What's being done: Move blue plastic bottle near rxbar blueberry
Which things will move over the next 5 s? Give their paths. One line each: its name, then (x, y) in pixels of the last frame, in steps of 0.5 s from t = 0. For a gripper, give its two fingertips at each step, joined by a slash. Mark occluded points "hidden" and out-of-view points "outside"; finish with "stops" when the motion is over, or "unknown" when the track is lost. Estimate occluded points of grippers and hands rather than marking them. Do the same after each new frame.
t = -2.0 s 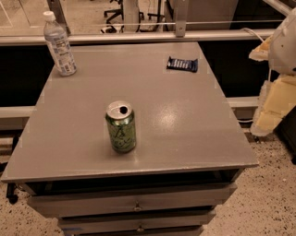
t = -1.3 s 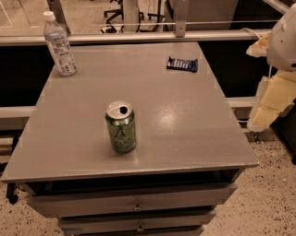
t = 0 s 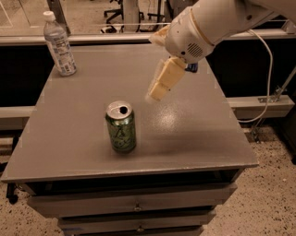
clear plastic water bottle: (60, 45) (60, 45) (60, 45) (60, 45) (60, 45) (60, 45) (60, 45) (61, 43) (66, 39) (96, 35) (126, 34)
robot gripper: (150, 100)/(150, 39) (132, 91)/(140, 33) (100, 75)/(113, 23) (73, 63)/(89, 19) (61, 62)/(77, 22) (48, 61)/(66, 26) (39, 57)/(58, 26) (43, 47)/(56, 30) (50, 41)/(61, 30) (81, 38)/(91, 26) (112, 38)/(121, 25)

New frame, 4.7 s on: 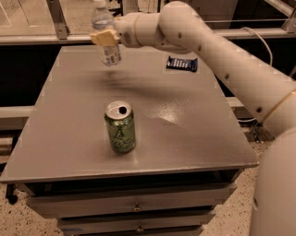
clear plastic water bottle: (106, 33) (136, 34) (145, 34) (149, 18) (159, 10) (172, 7) (178, 11) (181, 19) (182, 25) (184, 30) (185, 33)
robot gripper: (92, 37)/(102, 25) (122, 38)/(131, 25) (131, 37)/(141, 24) (135, 22)/(144, 9) (145, 14)/(155, 2) (158, 9)/(168, 1) (165, 14)/(174, 4) (168, 21)/(177, 10) (169, 26)/(179, 15) (171, 30)/(180, 20) (172, 33)/(181, 23)

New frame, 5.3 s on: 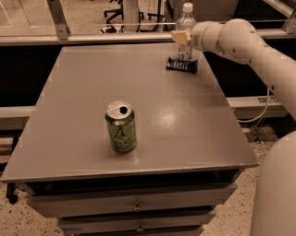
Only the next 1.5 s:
robot gripper: (172, 35)/(182, 25) (172, 36)/(182, 25) (165, 42)/(189, 22) (172, 42)/(199, 22)

